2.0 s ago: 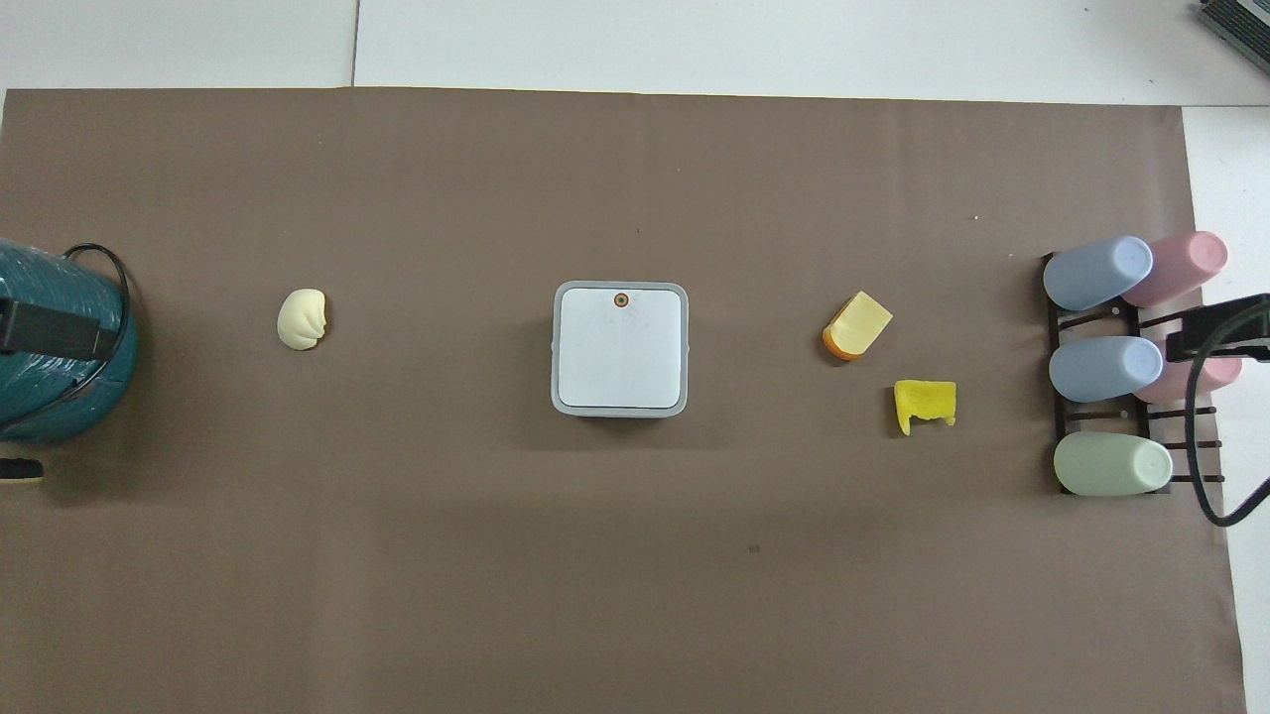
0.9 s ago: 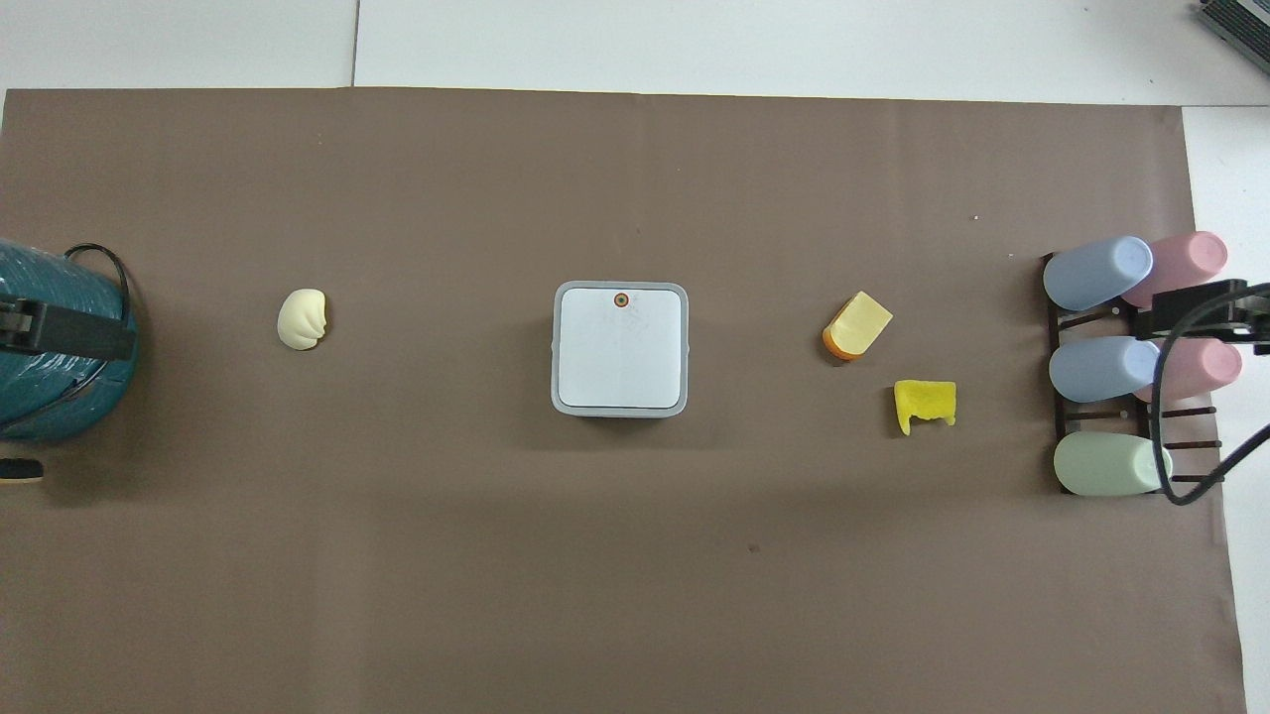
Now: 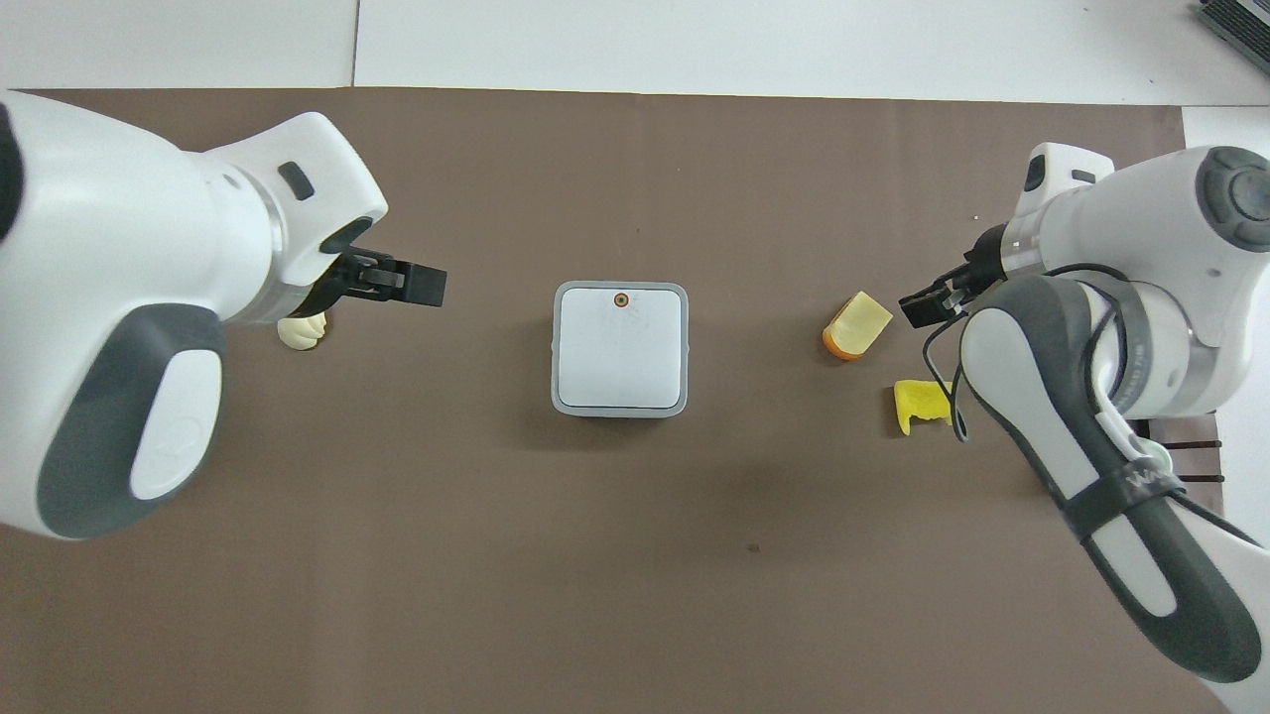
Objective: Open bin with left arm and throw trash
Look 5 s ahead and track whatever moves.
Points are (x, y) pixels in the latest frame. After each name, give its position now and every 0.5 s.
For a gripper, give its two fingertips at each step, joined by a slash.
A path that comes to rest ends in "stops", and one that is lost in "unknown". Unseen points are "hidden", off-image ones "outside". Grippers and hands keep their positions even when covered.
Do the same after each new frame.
white bin lid: (621, 347) (621, 347) (621, 347) (621, 347) (621, 347) (621, 365) (621, 391) stops
bread piece with orange crust: (857, 325) (857, 325) (857, 325) (855, 325) (841, 321) (847, 304) (743, 315) (637, 345) (632, 347) (641, 351) (648, 354)
robot's left gripper: (417, 283)/(317, 265) (565, 267)/(477, 256) (613, 280)/(565, 278) (615, 293)/(615, 293) (612, 299)/(612, 299) (526, 355)/(525, 355) (464, 354)/(461, 353) (360, 300)/(335, 298) (320, 288)/(274, 284) (305, 301)/(282, 299) (302, 289)/(292, 288)
robot's right gripper: (970, 260)/(910, 303) (896, 290)/(854, 342) (881, 297)/(842, 348) (865, 304)/(837, 341) (841, 313)/(834, 320) (855, 298)/(847, 300) (694, 311)/(686, 309) (635, 340)/(627, 338) (633, 334)/(615, 329) (654, 328)/(585, 310) (645, 330)/(573, 313)

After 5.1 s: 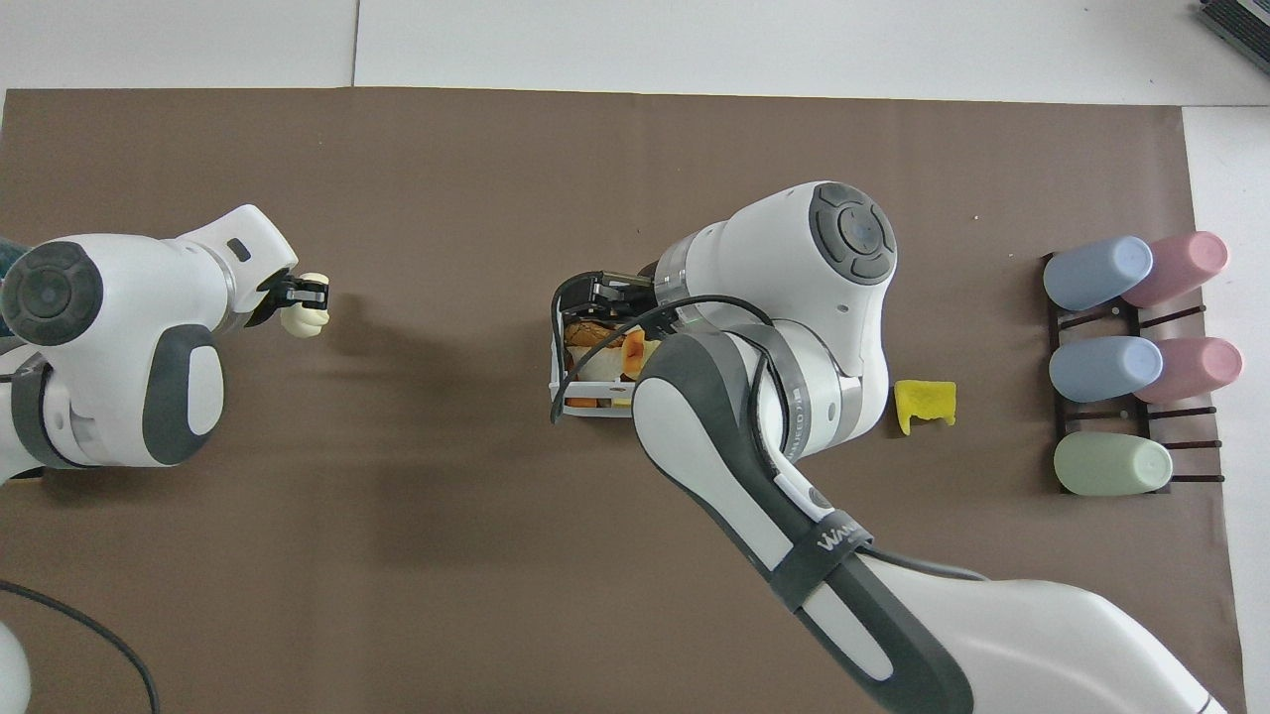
cream dumpling: (304, 305) (411, 290) (562, 319) (595, 327) stops
bright yellow scrap: (925, 403) hidden (925, 403) (925, 403) (925, 403) (923, 396) (892, 365) (785, 317) (656, 309) (630, 322) (632, 327)
robot's left gripper: (305, 286)/(297, 285) (422, 263)/(414, 263) (560, 292)/(553, 292) (597, 302)/(558, 299) (575, 305)/(496, 299) (437, 281)/(354, 272) (247, 254)/(145, 241) (193, 289)/(80, 270) (197, 313)/(85, 294) (197, 333)/(86, 314) (196, 343)/(86, 325)
robot's right gripper: (646, 330)/(573, 314) (831, 278)/(751, 270) (959, 323)/(889, 338) (956, 376)/(896, 402) (959, 394)/(903, 418) (929, 399)/(920, 403) (915, 372)/(914, 372) (779, 318)/(778, 318) (649, 304)/(648, 304) (644, 325)/(632, 321) (650, 339)/(601, 323)

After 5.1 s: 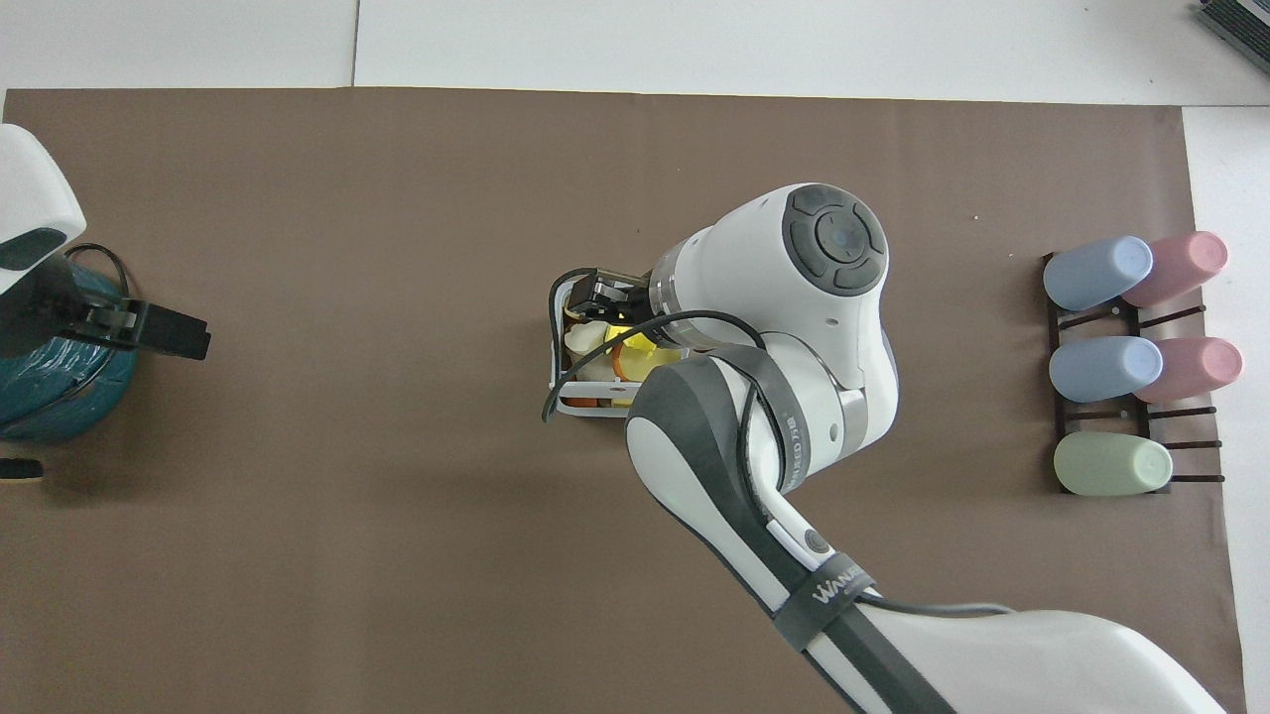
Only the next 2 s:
robot's right gripper: (656, 337)/(590, 316) (714, 299)/(633, 278) (927, 243)/(839, 230) (1162, 259)/(1063, 244) outside/(1188, 321)

